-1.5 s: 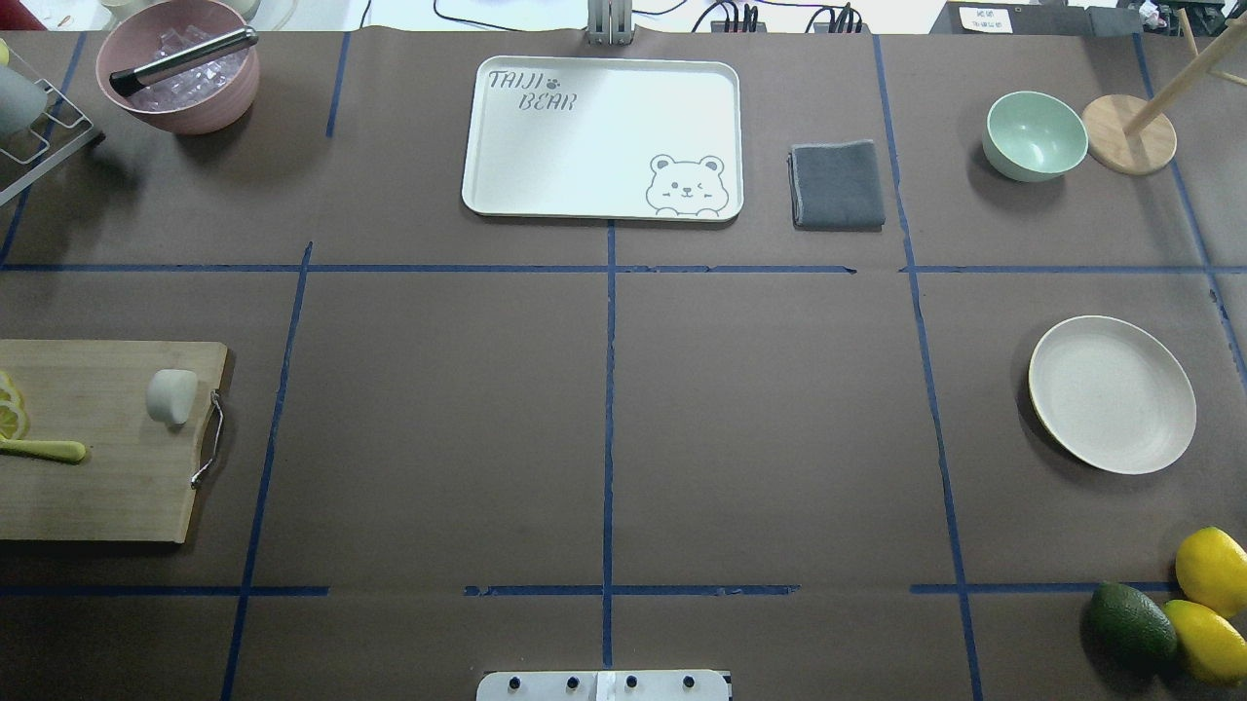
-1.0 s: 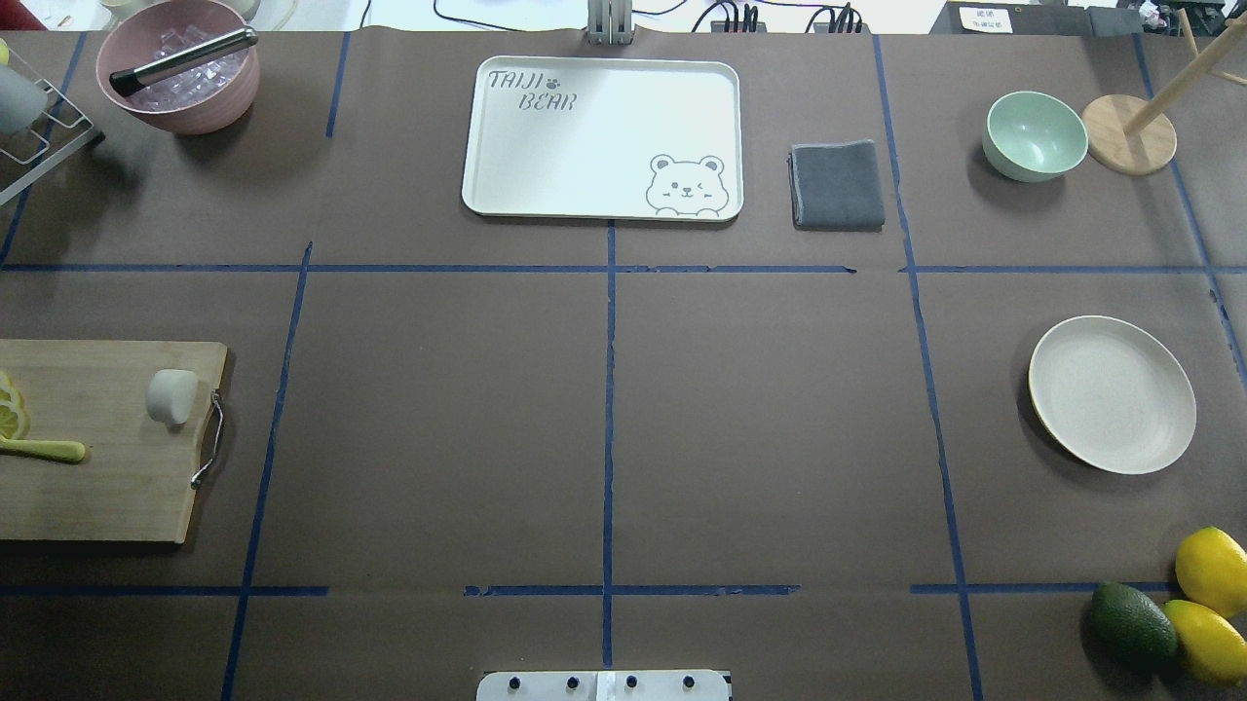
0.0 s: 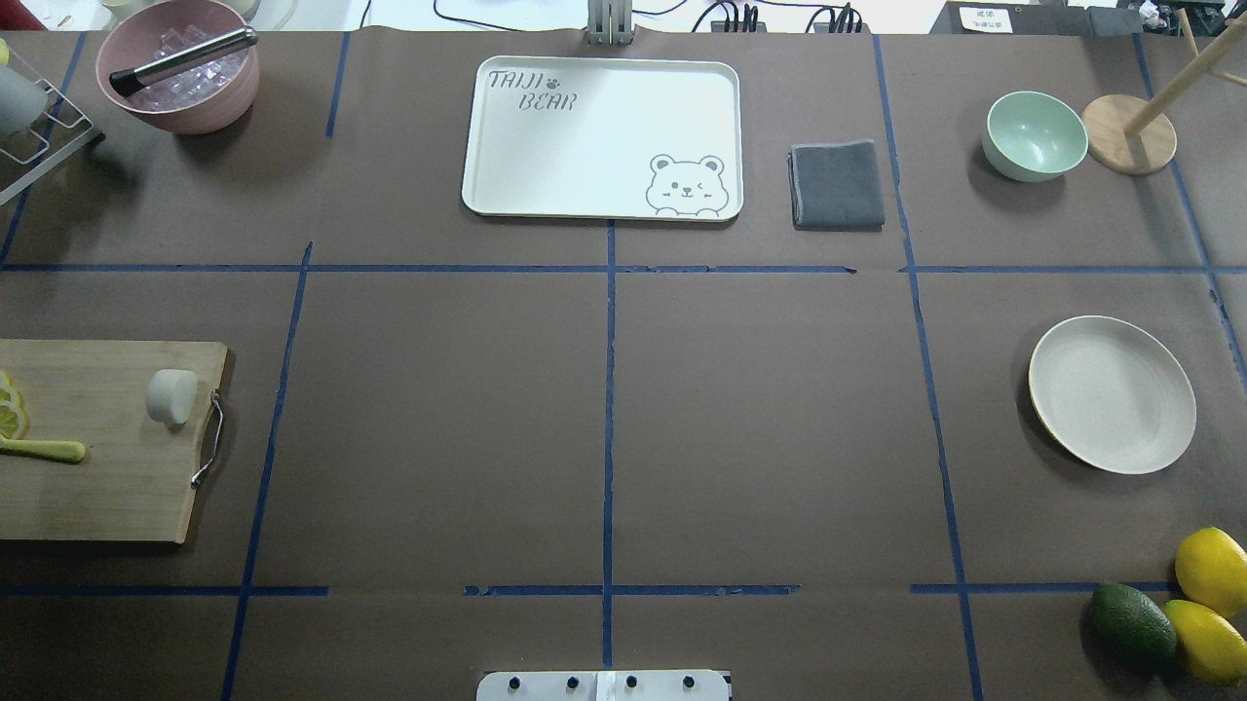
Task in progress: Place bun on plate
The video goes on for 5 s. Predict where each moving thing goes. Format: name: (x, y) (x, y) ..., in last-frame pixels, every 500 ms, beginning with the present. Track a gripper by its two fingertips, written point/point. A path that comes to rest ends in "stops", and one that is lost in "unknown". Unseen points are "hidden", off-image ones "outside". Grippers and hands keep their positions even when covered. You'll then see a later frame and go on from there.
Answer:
round cream plate: (1113, 393) (1113, 393) (1113, 393) (1113, 393) (1113, 393) (1113, 393) (1106, 379) (1051, 364) (898, 351) (745, 338) (621, 332)
robot's right gripper: outside outside (1192, 362)/outside (1148, 369)/(1211, 371) (1151, 374)/(1199, 374) (1165, 379)/(1187, 379) (1172, 379)/(1176, 379) (1161, 346)/(1164, 346) (1031, 278)/(1034, 278) (812, 299)/(815, 300) (691, 347)/(694, 347)

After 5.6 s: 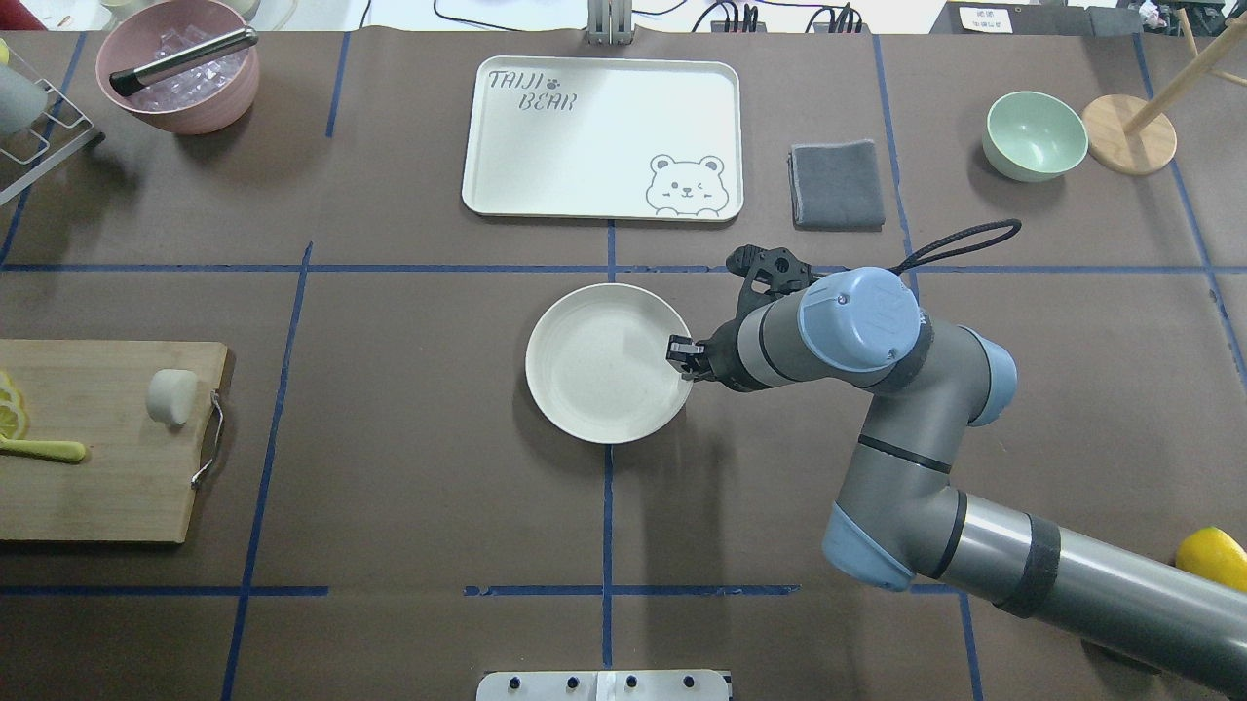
robot's left gripper: outside outside outside outside/(5, 268) (42, 339)/(123, 338) (110, 387)/(186, 385) (122, 399)/(196, 399) (136, 397)/(200, 396) (151, 397)/(193, 397) (159, 398)/(184, 398) (162, 396)/(183, 396)
robot's right gripper: (686, 371)/(689, 372) (678, 372)/(699, 378) (673, 344)/(738, 358) (765, 297)/(844, 296) (923, 246)/(1002, 238) (1082, 238)/(1159, 224) (1112, 244)/(1189, 228) stops

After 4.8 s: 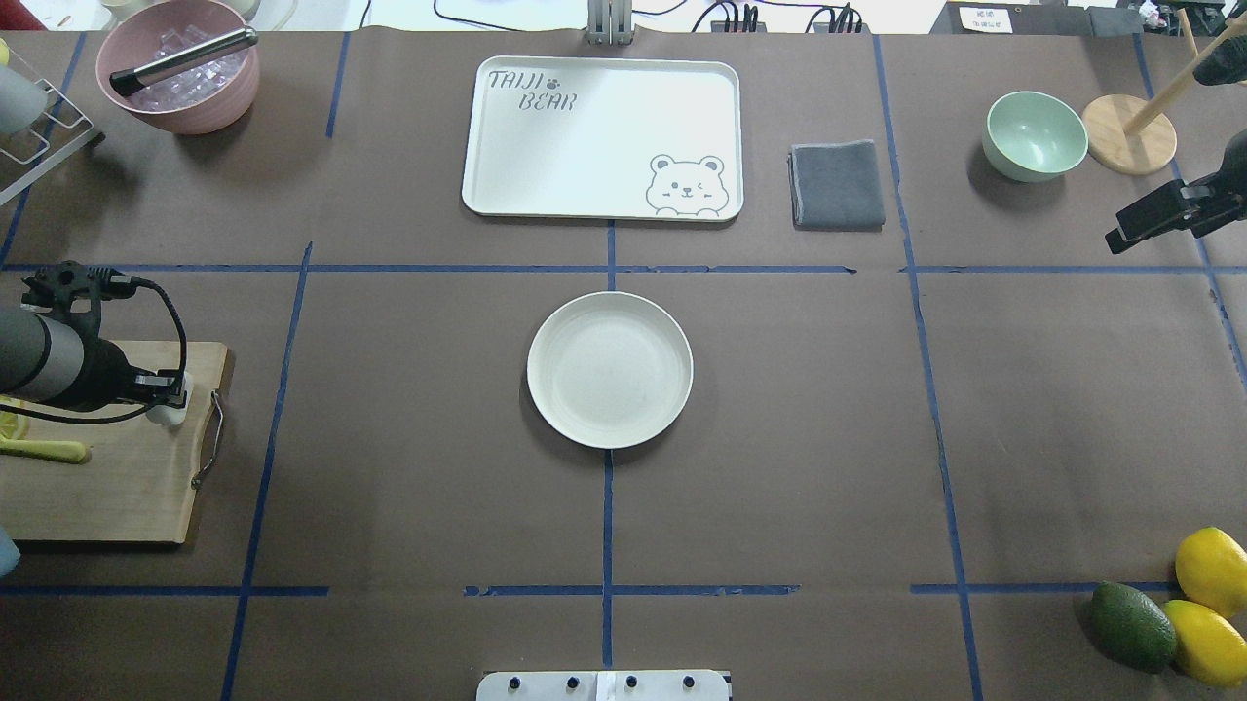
white bun: (168, 399) (193, 371) (256, 351) (396, 347) (524, 347) (593, 360) (609, 366) stops
robot's left gripper: (160, 398)/(182, 398) (164, 385)/(184, 384) (235, 334)/(256, 333) (372, 330)/(393, 327) (519, 347)/(539, 342) (584, 364)/(604, 361) (599, 370)/(619, 367) (603, 369)/(630, 364) (587, 369)/(644, 361) (552, 332)/(625, 327) (356, 263)/(437, 271)
robot's right gripper: (1113, 245)/(1189, 229) (1115, 246)/(1192, 231) (1125, 247)/(1202, 232) (1151, 256)/(1229, 242) outside outside outside outside outside outside outside

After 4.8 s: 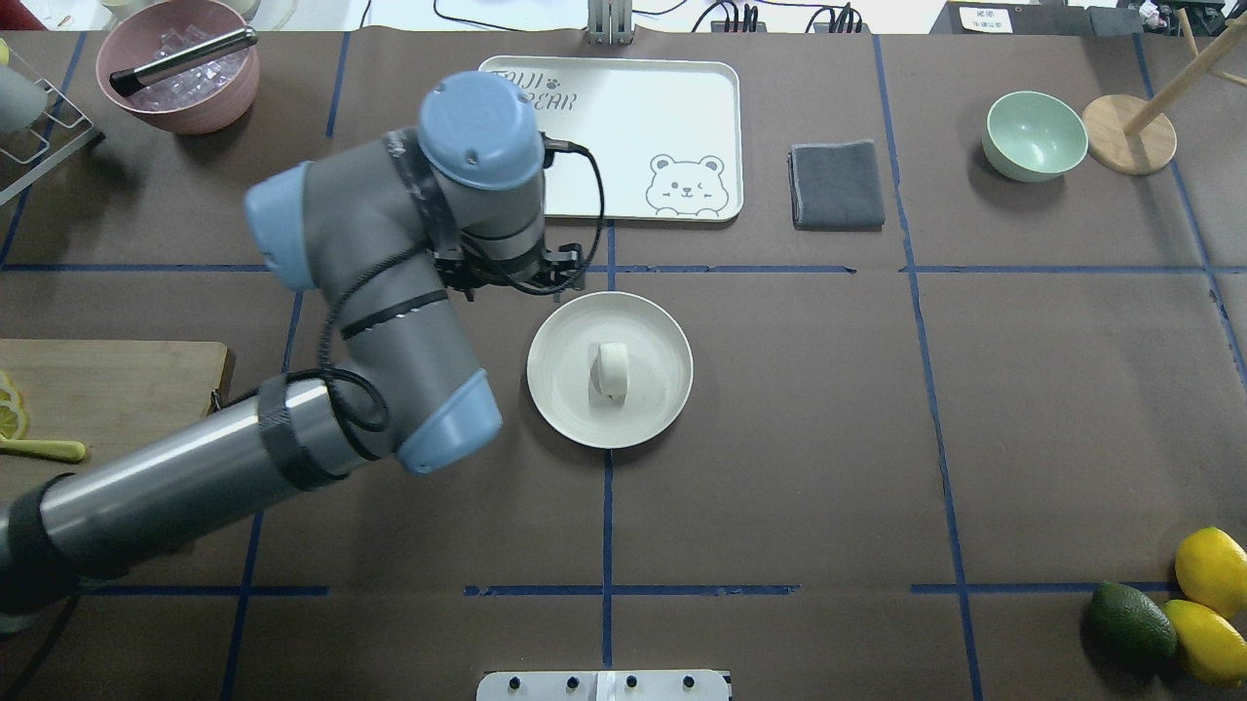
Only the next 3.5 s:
robot's left gripper: (471, 293)/(549, 295) (217, 222)/(300, 239) outside outside outside outside stops

